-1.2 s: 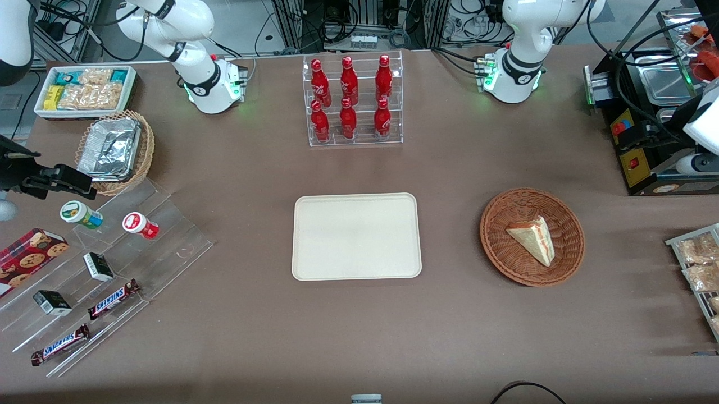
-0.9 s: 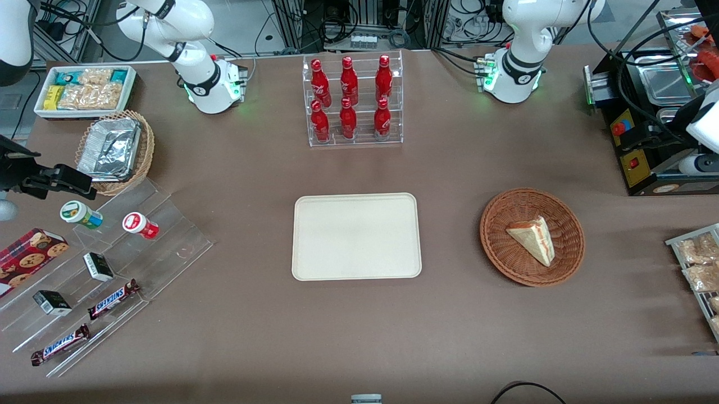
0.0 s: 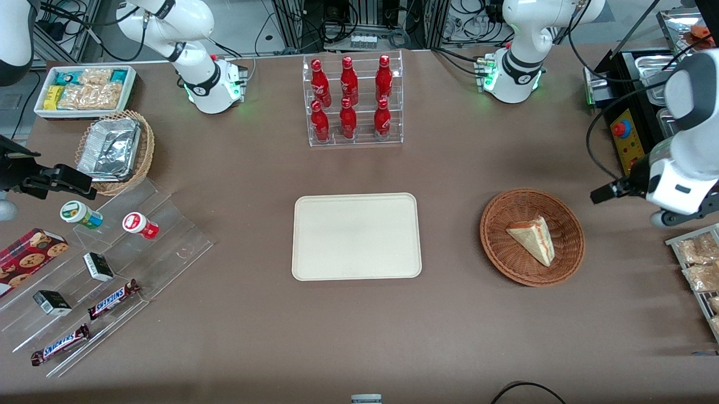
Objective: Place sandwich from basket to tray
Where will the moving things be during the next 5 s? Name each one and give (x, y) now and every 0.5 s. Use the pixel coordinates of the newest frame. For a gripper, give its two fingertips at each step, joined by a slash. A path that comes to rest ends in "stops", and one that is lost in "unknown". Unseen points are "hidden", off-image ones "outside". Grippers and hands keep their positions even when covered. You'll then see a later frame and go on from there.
triangular sandwich: (534, 239) (534, 239) (534, 239) (534, 239) (534, 239) (534, 239) (512, 235) (485, 229) (452, 226) (389, 237) (358, 237)
gripper: (595, 199)/(631, 186) (563, 222)/(591, 204) (546, 228)/(571, 211) (530, 235)/(553, 217) (527, 236)/(549, 219) (528, 235)/(541, 225) (535, 235)/(541, 230) (514, 211)/(520, 209) (443, 205)/(449, 204) (387, 218)/(392, 217) (356, 220)/(361, 220)

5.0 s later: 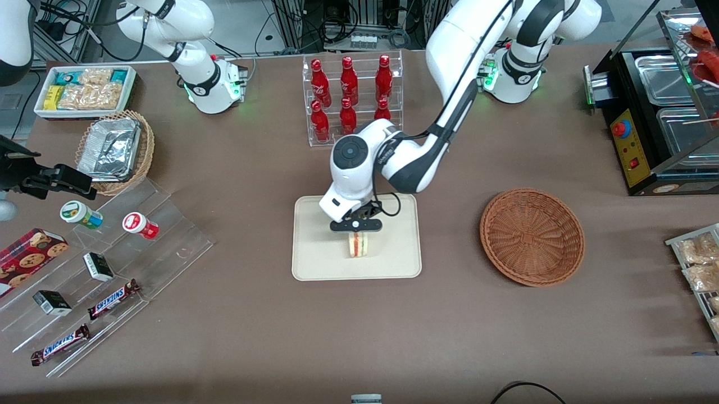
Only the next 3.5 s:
gripper: (356, 220)/(361, 220) (356, 225)/(361, 225) (343, 227)/(366, 226) (366, 222)/(400, 213) (437, 214)/(474, 199) (525, 185)/(568, 176) (590, 153)/(636, 151) (604, 140)/(651, 140)

